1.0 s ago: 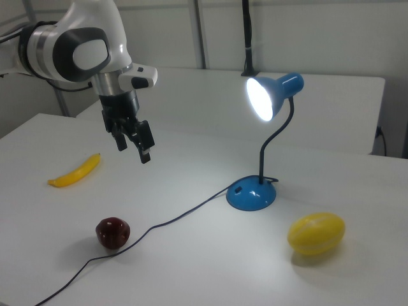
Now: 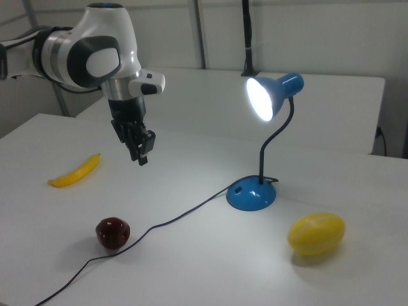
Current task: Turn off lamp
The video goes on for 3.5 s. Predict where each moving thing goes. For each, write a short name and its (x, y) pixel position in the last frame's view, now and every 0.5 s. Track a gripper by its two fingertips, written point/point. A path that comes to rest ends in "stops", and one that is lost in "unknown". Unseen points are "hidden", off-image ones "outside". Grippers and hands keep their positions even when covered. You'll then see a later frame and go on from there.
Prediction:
gripper: (145, 165)/(137, 161) (180, 160)/(180, 160) (232, 167)/(232, 167) (243, 174)/(243, 174) (239, 186)/(239, 186) (235, 189)/(235, 189) (231, 193)/(231, 193) (225, 191)/(224, 191)

